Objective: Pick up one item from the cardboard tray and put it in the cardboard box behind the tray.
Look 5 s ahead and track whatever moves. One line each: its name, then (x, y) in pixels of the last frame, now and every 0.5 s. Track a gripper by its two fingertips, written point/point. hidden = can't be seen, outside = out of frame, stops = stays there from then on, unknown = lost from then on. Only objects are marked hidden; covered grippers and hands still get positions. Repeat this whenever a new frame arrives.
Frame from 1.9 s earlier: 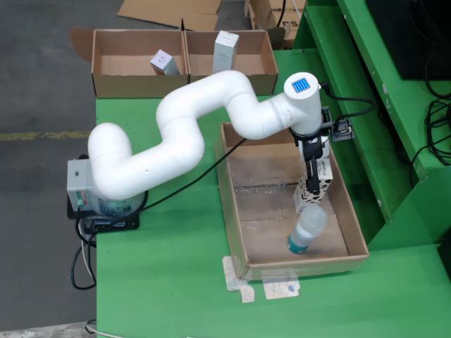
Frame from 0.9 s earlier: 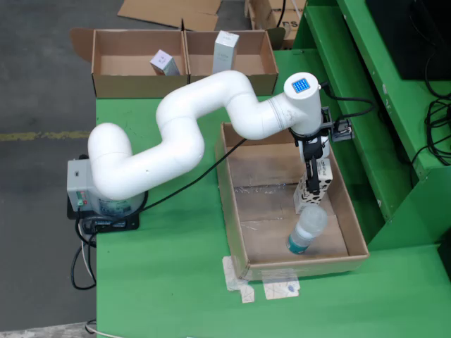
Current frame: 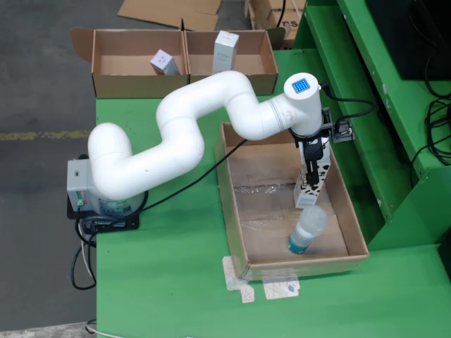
black-spotted white carton: (311, 180) (311, 178) (311, 178) (311, 177) (292, 160) (276, 157) (280, 144) (285, 132) (290, 119) (306, 108) (322, 97)
black two-finger gripper: (313, 185)/(309, 168) (312, 185)/(309, 168) (312, 185)/(309, 168) (311, 185)/(308, 168) (295, 169)/(293, 152) (281, 163)/(280, 146) (284, 152)/(282, 135) (286, 142)/(284, 125) (289, 131)/(287, 114) (306, 119)/(303, 103) (324, 108)/(319, 92)

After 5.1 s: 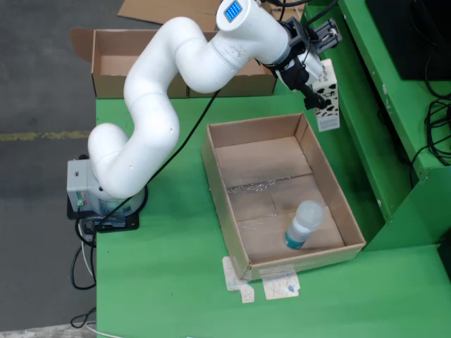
black-spotted white carton: (325, 94) (329, 95) (326, 87) (319, 76) (301, 63) (273, 58) (247, 58) (224, 55) (200, 54) stops
black two-finger gripper: (327, 106)/(322, 90) (332, 104)/(326, 89) (331, 92)/(324, 78) (326, 78)/(318, 65) (309, 64)/(300, 53) (284, 58)/(271, 48) (259, 56)/(244, 47) (237, 52)/(220, 44) (214, 51)/(196, 43) stops

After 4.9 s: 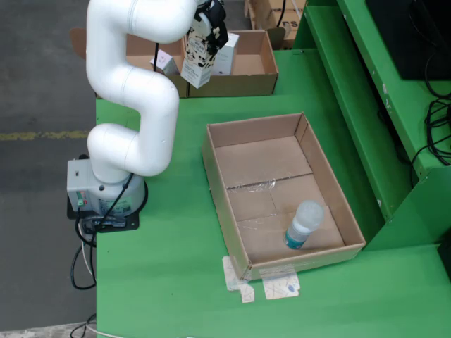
black-spotted white carton: (200, 54) (200, 54) (200, 54) (200, 54) (200, 54) (200, 54) (200, 54) (199, 44) (198, 34) (201, 23) (218, 7)
black two-finger gripper: (214, 51)/(196, 43) (214, 51)/(196, 43) (214, 51)/(196, 43) (214, 51)/(196, 43) (214, 51)/(196, 43) (214, 51)/(196, 43) (214, 51)/(196, 43) (212, 40)/(194, 33) (210, 30)/(192, 22) (209, 21)/(190, 14) outside

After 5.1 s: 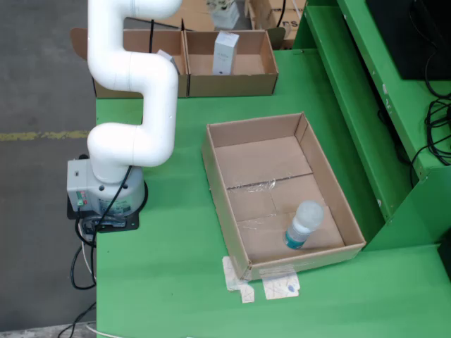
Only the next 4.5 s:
black-spotted white carton: (222, 4) (231, 2) (241, 0) (241, 0) (243, 0) (237, 4) (224, 9) (217, 8) hidden hidden
tall plain white carton: (225, 56) (225, 56) (225, 56) (225, 56) (225, 56) (224, 56) (222, 56) (218, 56) (213, 54) (206, 51)

